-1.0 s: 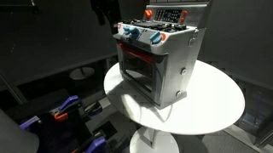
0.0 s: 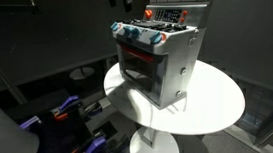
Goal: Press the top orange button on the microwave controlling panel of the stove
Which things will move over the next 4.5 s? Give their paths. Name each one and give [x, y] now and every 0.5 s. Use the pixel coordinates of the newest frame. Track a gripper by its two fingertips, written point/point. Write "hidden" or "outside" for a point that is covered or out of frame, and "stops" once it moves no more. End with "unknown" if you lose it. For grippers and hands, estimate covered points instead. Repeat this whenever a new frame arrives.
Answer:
black robot gripper: [113, 6]/[128, 11] outside outside [178, 6]/[200, 6] [179, 9]/[200, 9] [180, 12]/[201, 12] [181, 14]/[202, 15] [181, 15]/[201, 16] [175, 14]/[193, 18] outside

